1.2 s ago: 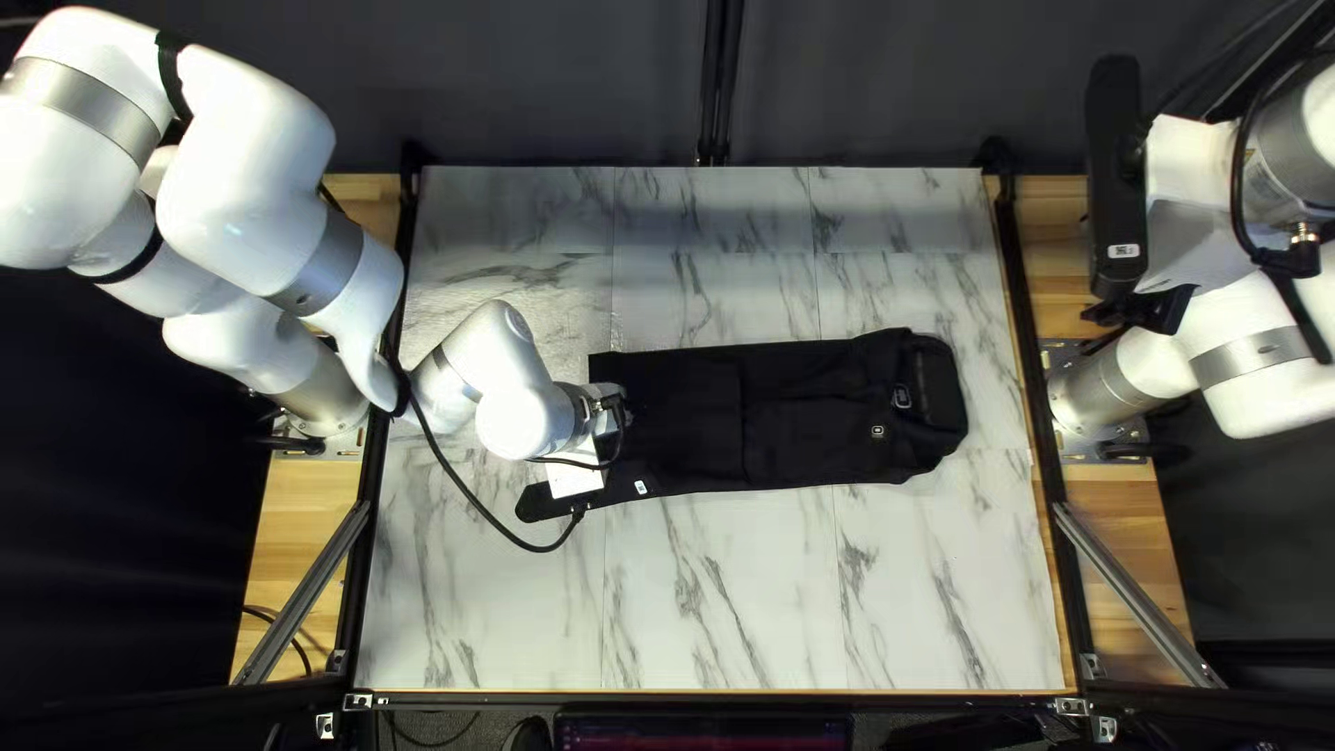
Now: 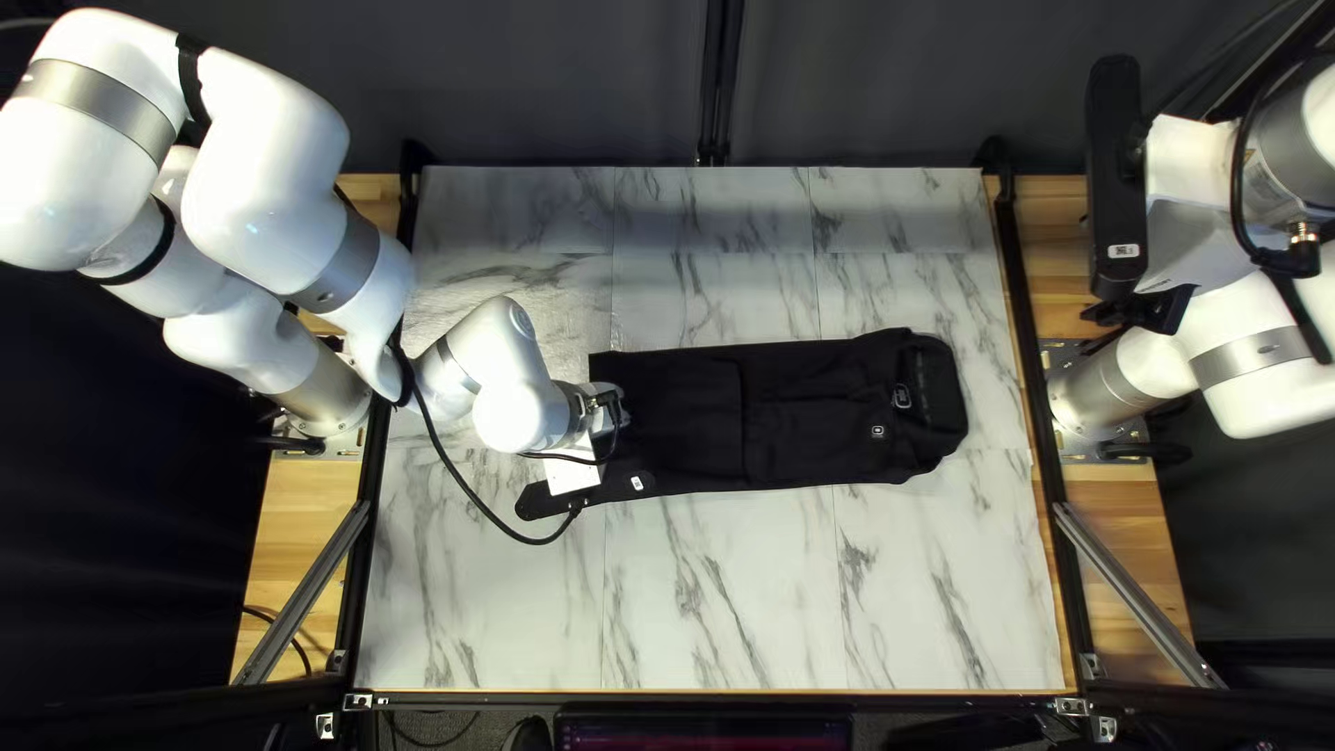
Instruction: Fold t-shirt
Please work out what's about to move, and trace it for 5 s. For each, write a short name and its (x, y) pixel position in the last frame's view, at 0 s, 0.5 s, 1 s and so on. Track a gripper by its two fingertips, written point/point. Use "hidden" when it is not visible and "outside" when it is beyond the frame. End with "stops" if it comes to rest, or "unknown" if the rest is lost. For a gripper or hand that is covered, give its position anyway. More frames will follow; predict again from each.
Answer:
black t-shirt: (776, 413) (766, 415) (741, 415) (683, 413) (649, 411) (675, 409) (697, 406) (714, 404) (724, 403) (732, 403) (736, 403)
left gripper: (632, 409)/(634, 417) (610, 413)/(612, 422) (579, 414)/(581, 422) (520, 411)/(523, 419) (496, 409)/(498, 417) (570, 387)/(572, 396) (643, 372)/(645, 380) (708, 359)/(710, 367) (770, 348)/(772, 356) (822, 337)/(824, 346) (842, 342)/(844, 351)

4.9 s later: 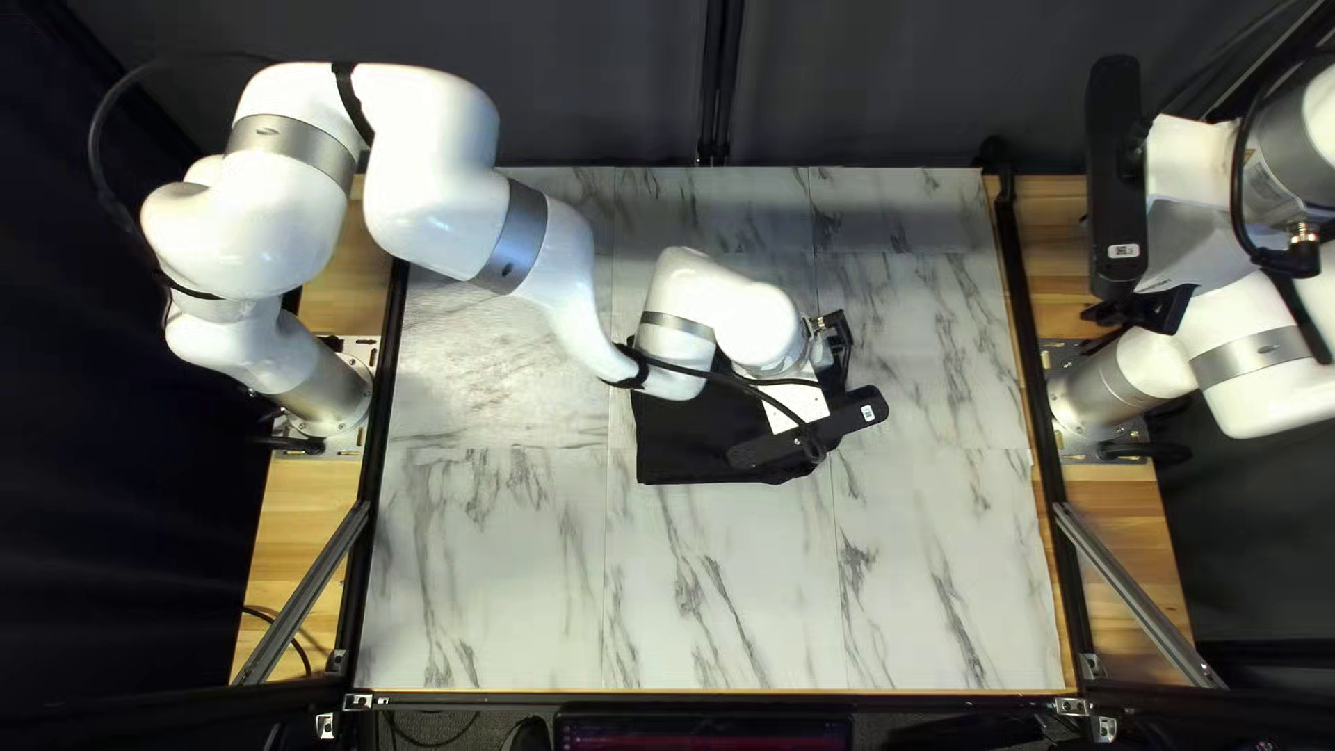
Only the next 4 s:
left gripper: (841, 336)/(843, 344) (846, 362)/(850, 373) (878, 396)/(880, 405) (870, 384)/(872, 393) (843, 307)/(845, 315) (853, 304)/(855, 312) (827, 286)/(835, 300) (745, 244)/(768, 274) (664, 203)/(701, 248)

